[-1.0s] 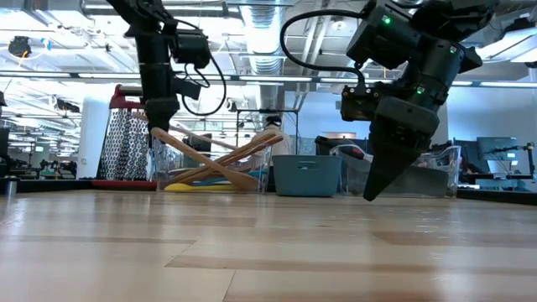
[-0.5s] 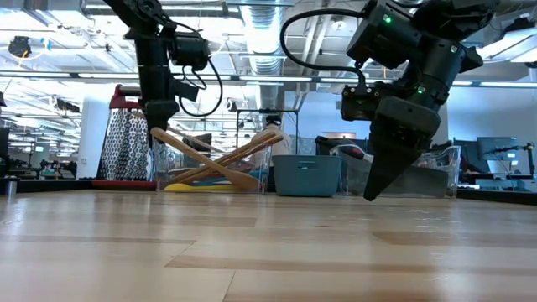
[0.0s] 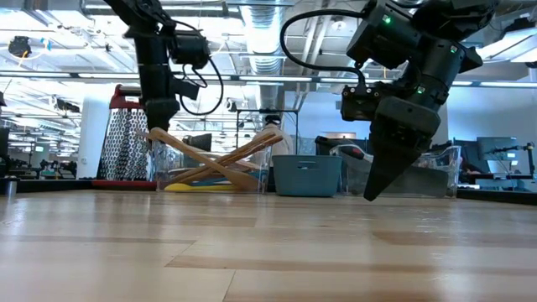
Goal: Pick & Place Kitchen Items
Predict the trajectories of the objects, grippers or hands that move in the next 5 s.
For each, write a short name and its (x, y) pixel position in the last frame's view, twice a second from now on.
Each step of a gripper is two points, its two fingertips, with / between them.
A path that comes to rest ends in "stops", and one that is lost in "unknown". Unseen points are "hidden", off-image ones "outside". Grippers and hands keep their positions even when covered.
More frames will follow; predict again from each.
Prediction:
robot's left gripper: (162, 138)/(164, 141) (163, 106)/(165, 108) (174, 73)/(174, 73) (202, 34)/(202, 34) outside outside outside outside (113, 2)/(113, 2) (113, 3)/(113, 3) (113, 7)/(113, 7)
robot's right gripper: (367, 198)/(367, 198) (370, 200)/(370, 200) (347, 184)/(347, 184) (323, 97)/(323, 97) (337, 27)/(337, 27) (368, 8)/(368, 8) (393, 3)/(393, 3) (416, 7)/(416, 7) (449, 16)/(449, 16) (441, 27)/(441, 27) (423, 93)/(423, 93)

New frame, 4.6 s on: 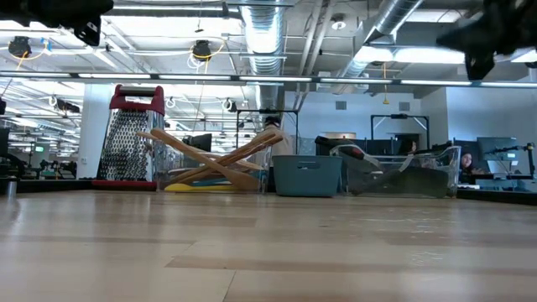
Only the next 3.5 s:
robot's left gripper: (113, 5)/(113, 5) (113, 8)/(112, 8) (115, 36)/(115, 36) (127, 69)/(127, 69) stops
robot's right gripper: (437, 38)/(437, 38) (427, 86)/(427, 86) (454, 75)/(454, 75) stops

